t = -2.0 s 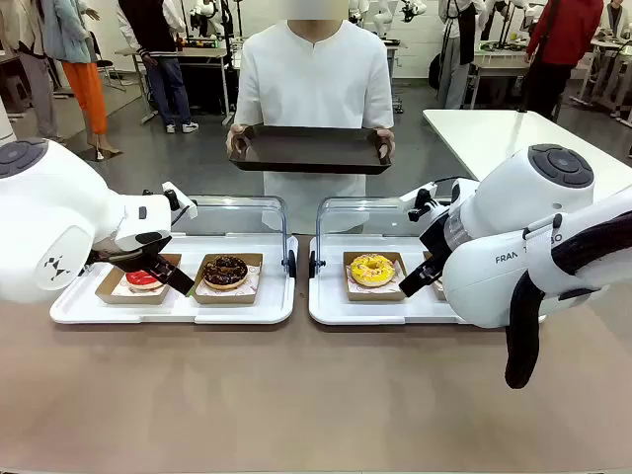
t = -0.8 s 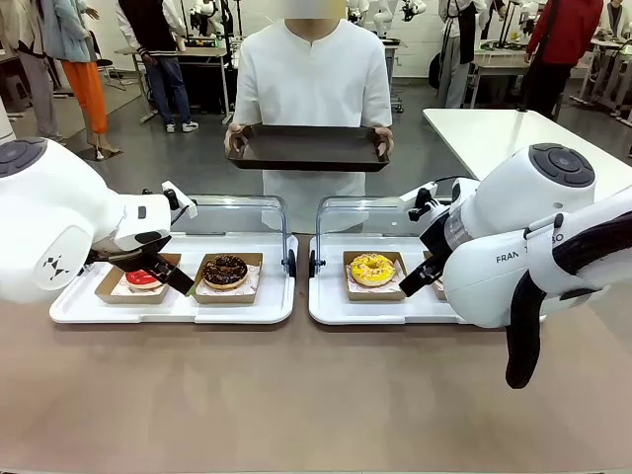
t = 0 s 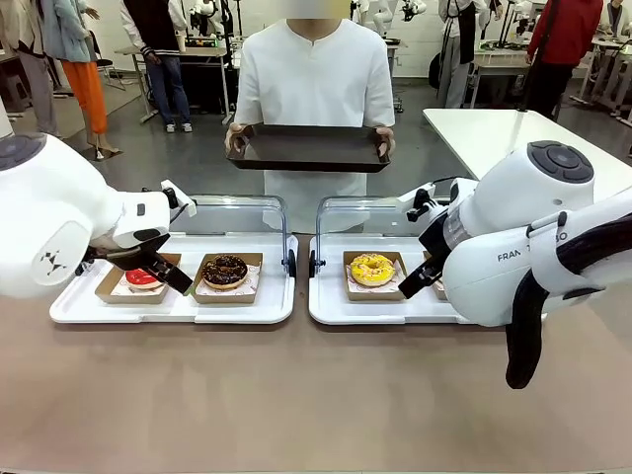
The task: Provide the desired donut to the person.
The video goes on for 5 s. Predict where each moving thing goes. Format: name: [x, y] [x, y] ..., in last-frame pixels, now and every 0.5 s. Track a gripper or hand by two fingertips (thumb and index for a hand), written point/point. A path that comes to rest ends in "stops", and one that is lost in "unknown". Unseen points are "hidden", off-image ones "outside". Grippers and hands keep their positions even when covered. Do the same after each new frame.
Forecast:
hand on the left: [241, 129]/[231, 150] [243, 129]/[233, 150] [243, 129]/[233, 150] [243, 129]/[233, 150] [243, 129]/[233, 150] [243, 129]/[233, 150] [243, 130]/[233, 150] [244, 131]/[233, 151] [229, 135]/[214, 139] [173, 132]/[157, 142] [123, 133]/[107, 155]
robot's left gripper: [188, 292]/[156, 270] [147, 242]/[112, 221] [116, 177]/[77, 159] [117, 176]/[77, 158] [117, 159]/[87, 147] [95, 138]/[103, 133] [66, 150]/[77, 146] [28, 146]/[46, 144] outside/[14, 136] outside/[0, 139] outside/[1, 140]
robot's right gripper: [437, 272]/[404, 294] [478, 253]/[442, 275] [517, 174]/[470, 193] [518, 174]/[471, 194] [520, 157]/[499, 167] [581, 138]/[630, 138] [615, 134]/outside outside outside outside outside

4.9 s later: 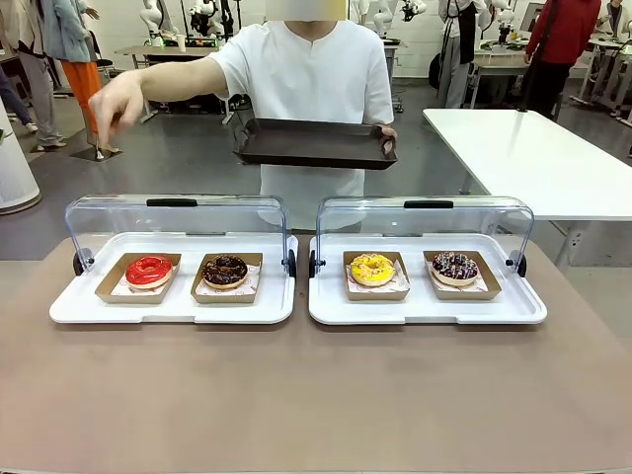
hand on the left: [120, 128]/[103, 148] [132, 152]/[124, 185] [128, 153]/[121, 186] [129, 153]/[123, 185] [131, 152]/[125, 183] [133, 148]/[127, 179] [133, 149]/[125, 180] [132, 151]/[124, 184] [134, 152]/[126, 185] stops
robot's left gripper: outside/[1, 140] outside/[1, 140] outside/[1, 140] outside/[1, 140] outside/[1, 140] outside/[1, 140] outside/[1, 140] outside/[1, 140] outside/[1, 140] outside [1, 169]/[2, 157]

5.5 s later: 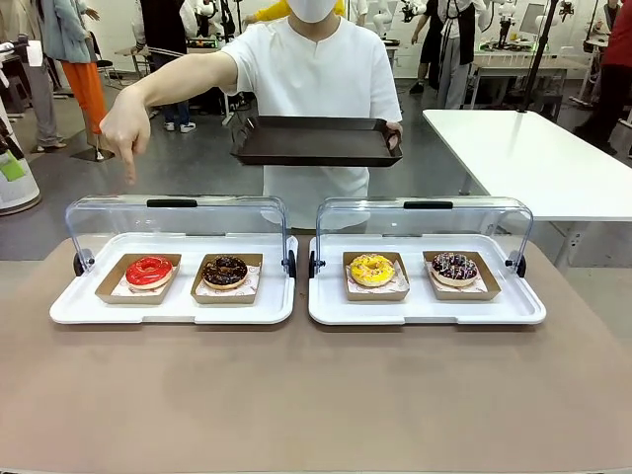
hand on the left: [139, 152]/[132, 184] [140, 151]/[133, 183] [141, 151]/[134, 183] [142, 152]/[136, 183] [141, 153]/[136, 184] [140, 154]/[134, 186] [139, 156]/[131, 188] [138, 156]/[130, 189] [138, 155]/[130, 188] [163, 150]/[151, 169] [188, 145]/[172, 154]
robot's left gripper: [18, 178]/[18, 162] [23, 187]/[23, 170] [76, 243]/[84, 214] [76, 266]/[98, 237] [85, 282]/[104, 255] [86, 282]/[106, 254] [93, 297]/[117, 269] [95, 304]/[119, 275] [93, 313]/[116, 283] [103, 308]/[110, 297] [109, 303]/[110, 301]

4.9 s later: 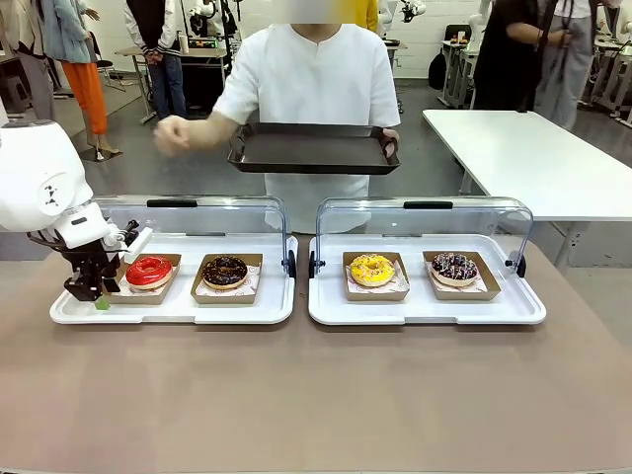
red glazed donut in a brown paper box: [139, 277] [124, 273] [109, 269] [97, 259] [95, 227] [94, 195] [94, 182] [94, 182] [95, 179] [101, 163] [146, 152]
hand on the left: [184, 146]/[168, 154] [204, 142]/[187, 152] [225, 138]/[206, 151] [241, 135]/[221, 149] [239, 134]/[219, 147] [238, 133]/[217, 145] [231, 138]/[210, 150] [222, 146]/[200, 159] [214, 153]/[192, 166] [210, 155]/[188, 168] [205, 154]/[186, 168]
hand on the right: [384, 132]/[392, 150] [382, 133]/[390, 151] [381, 133]/[388, 152] [379, 133]/[386, 152] [377, 131]/[388, 149] [376, 130]/[390, 146] [374, 135]/[390, 152] [373, 144]/[388, 163] [371, 152]/[387, 172] stops
robot's left gripper: [104, 308]/[113, 295] [109, 302]/[111, 300] [99, 293]/[99, 292] [36, 269]/[36, 268] [36, 202]/[36, 202] [35, 193]/[36, 193] [36, 193]/[36, 193] [36, 193]/[36, 193] [36, 193]/[36, 193] [41, 175]/[41, 175] [114, 118]/[114, 118]

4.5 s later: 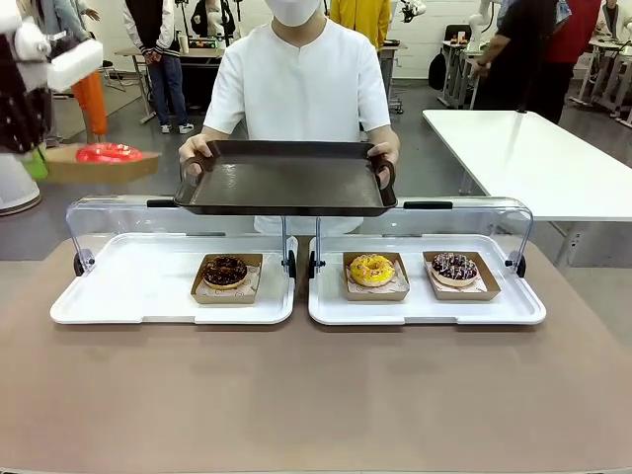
red glazed donut in a brown paper box: [101, 163] [146, 152] [192, 142] [230, 137] [235, 149] [234, 155] [231, 159] [229, 161] [228, 160] stops
hand on the left: [210, 155]/[188, 168] [205, 154]/[186, 168] [199, 154]/[184, 169] [195, 153]/[183, 169] [195, 153]/[183, 169] [196, 153]/[185, 169] [196, 153]/[186, 169] [196, 152]/[186, 168] [196, 151]/[185, 167] [195, 148]/[183, 164] [194, 145]/[182, 162]
hand on the right: [368, 154]/[385, 175] [368, 154]/[384, 174] [367, 153]/[383, 174] [366, 153]/[382, 174] [366, 151]/[381, 172] [367, 149]/[382, 171] [367, 149]/[383, 171] [367, 149]/[383, 170] [365, 147]/[381, 168] stops
robot's left gripper: [41, 175]/[41, 175] [114, 118]/[114, 118] [176, 117]/[176, 117] [201, 146]/[201, 146] [209, 159]/[209, 158] [205, 164]/[205, 164] [203, 166]/[208, 158] [198, 167]/[211, 147] [198, 168]/[211, 146] [196, 168]/[210, 146] [131, 155]/[157, 129]

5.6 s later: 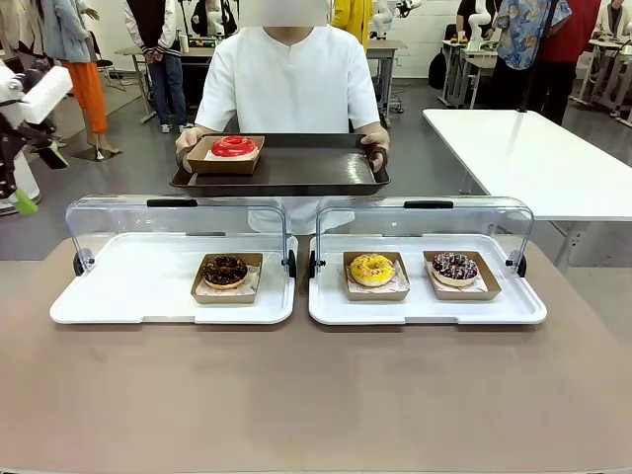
red glazed donut in a brown paper box: [226, 154] [237, 155] [248, 155] [259, 156] [256, 146] [253, 148] stops
hand on the left: [193, 143]/[182, 159] [207, 145]/[197, 160] [221, 146]/[212, 160] [235, 147]/[227, 161] [234, 139]/[223, 153] [232, 140]/[222, 154] [231, 138]/[221, 153] [232, 138]/[222, 152] [230, 137]/[220, 151] stops
hand on the right: [361, 141]/[378, 162] [362, 144]/[377, 163] [362, 146]/[375, 163] [362, 149]/[373, 164] [367, 135]/[374, 153] [386, 116]/[401, 119] [370, 90]/[385, 91] [371, 132]/[377, 150] [373, 159]/[376, 189] stops
robot's left gripper: [34, 210]/[64, 170] [29, 213]/[59, 172] [30, 213]/[59, 172] [7, 187]/[22, 150] outside/[18, 159] outside/[7, 168] stops

